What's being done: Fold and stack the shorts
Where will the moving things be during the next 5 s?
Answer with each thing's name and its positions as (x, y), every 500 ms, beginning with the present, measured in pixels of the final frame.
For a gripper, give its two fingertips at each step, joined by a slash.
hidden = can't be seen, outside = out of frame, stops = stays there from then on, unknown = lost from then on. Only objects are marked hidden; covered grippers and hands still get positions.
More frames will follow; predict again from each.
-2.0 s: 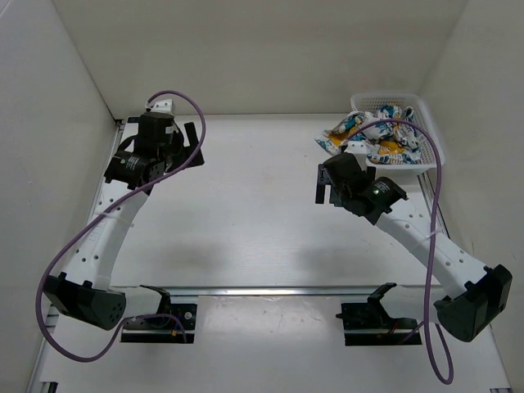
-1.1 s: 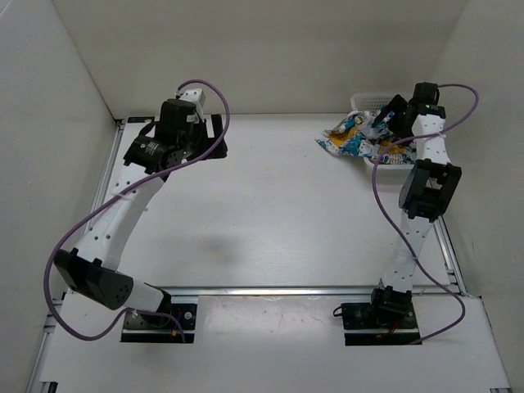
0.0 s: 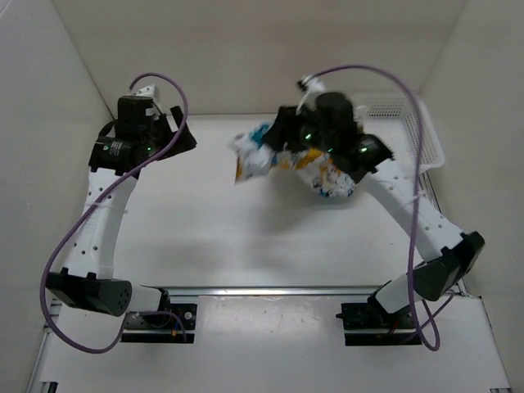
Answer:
white, teal and yellow printed shorts: (296, 160) (255, 202) (255, 202) (254, 199) (248, 186) (244, 182) (241, 181) (236, 146) (254, 193) (261, 210) (261, 210)
robot's left gripper: (168, 150)/(196, 141) (173, 178)/(199, 167) (162, 229)/(179, 209) (172, 216)/(175, 213) (174, 137)/(174, 137) (188, 153)/(188, 153) (177, 150)/(177, 150) (129, 87)/(129, 87) (152, 90)/(170, 72) (182, 169)/(203, 157) (216, 237)/(240, 228)
robot's right gripper: (262, 139)/(278, 137) (330, 164)/(330, 164) (312, 177)/(336, 181) (316, 178)/(340, 183) (318, 176)/(341, 182) (308, 167)/(331, 172) (316, 185)/(316, 185) (326, 119)/(326, 119) (324, 148)/(324, 148) (326, 181)/(326, 181) (328, 179)/(328, 179)

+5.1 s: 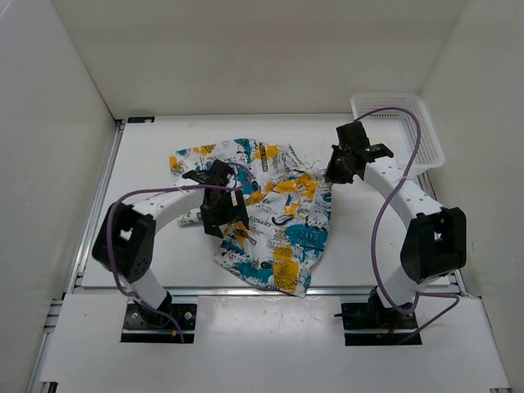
white, teal and yellow printed shorts: (261, 210) (252, 199) (238, 181) (237, 179) (237, 179) (241, 179) (249, 179) (264, 191) (264, 191) (264, 181) (264, 161)
robot's left gripper: (223, 236)/(247, 228) (232, 208)/(232, 208) (186, 167)/(209, 158) (154, 218)/(173, 201) (174, 226)/(182, 219) (178, 221)/(178, 221) (169, 176)/(169, 176) (181, 229)/(195, 217) (182, 243)/(202, 228) (200, 232)/(200, 232) (196, 168)/(196, 168)
robot's right gripper: (328, 179)/(328, 179) (330, 195)/(330, 195) (290, 219)/(309, 225) (303, 217)/(320, 225) (315, 218)/(326, 225) (301, 215)/(308, 220) (315, 166)/(315, 166) (330, 239)/(334, 242) (324, 227)/(340, 238) (328, 231)/(332, 234) (335, 175)/(335, 175)

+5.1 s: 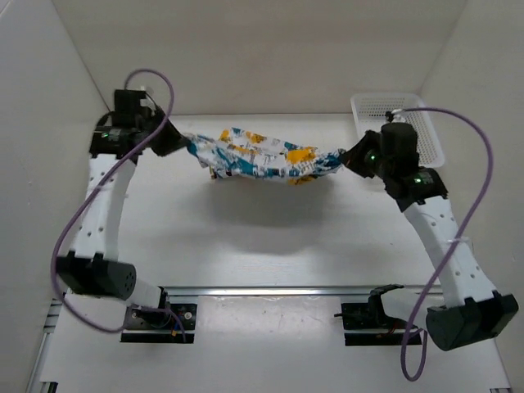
white, teal and yellow printed shorts: (264, 157) (261, 184) (258, 216) (261, 219) (259, 216) (258, 215) (264, 220) (275, 229) (274, 228) (264, 214) (257, 210)
robot's left gripper: (188, 142)/(188, 142) (111, 132)/(111, 132) (126, 124)/(126, 124) (190, 146)/(190, 146) (176, 124)/(176, 124) (181, 157)/(181, 157) (217, 228)/(217, 228) (210, 267)/(237, 259) (214, 275)/(235, 268) (223, 236)/(223, 236) (191, 230)/(210, 223)
robot's right gripper: (341, 157)/(341, 157) (398, 149)/(398, 149) (393, 163)/(393, 163) (336, 172)/(336, 172) (312, 143)/(312, 143) (318, 153)/(318, 153) (339, 181)/(339, 181) (344, 211)/(364, 220) (344, 216)/(356, 223) (330, 219)/(330, 219) (326, 219)/(337, 226)

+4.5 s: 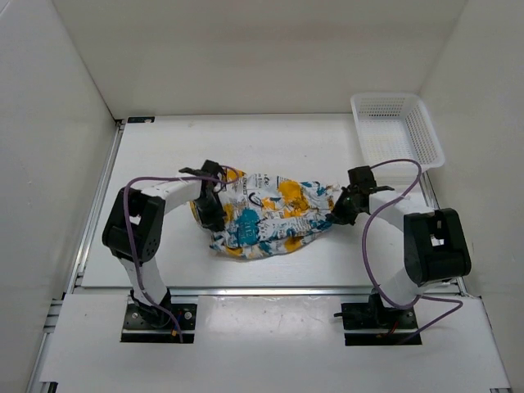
white, teal and yellow printed shorts: (264, 214) (257, 210) (257, 210) (257, 207) (260, 210) (260, 212) (259, 211) (264, 210) (263, 210) (252, 212) (250, 212)
robot's left gripper: (222, 232)/(222, 232) (189, 230)/(209, 222) (193, 231)/(195, 230) (191, 207)/(191, 207) (186, 212)/(186, 212) (187, 234)/(205, 224) (191, 210)/(200, 204) (190, 214)/(191, 213) (212, 219)/(212, 219) stops
robot's right gripper: (329, 220)/(329, 220) (326, 219)/(337, 225) (335, 221)/(335, 221) (335, 207)/(335, 207) (342, 197)/(342, 197) (332, 213)/(351, 223) (326, 219)/(336, 225) (336, 219)/(336, 219) (328, 187)/(328, 187) (251, 195)/(251, 195) (230, 209)/(234, 207)

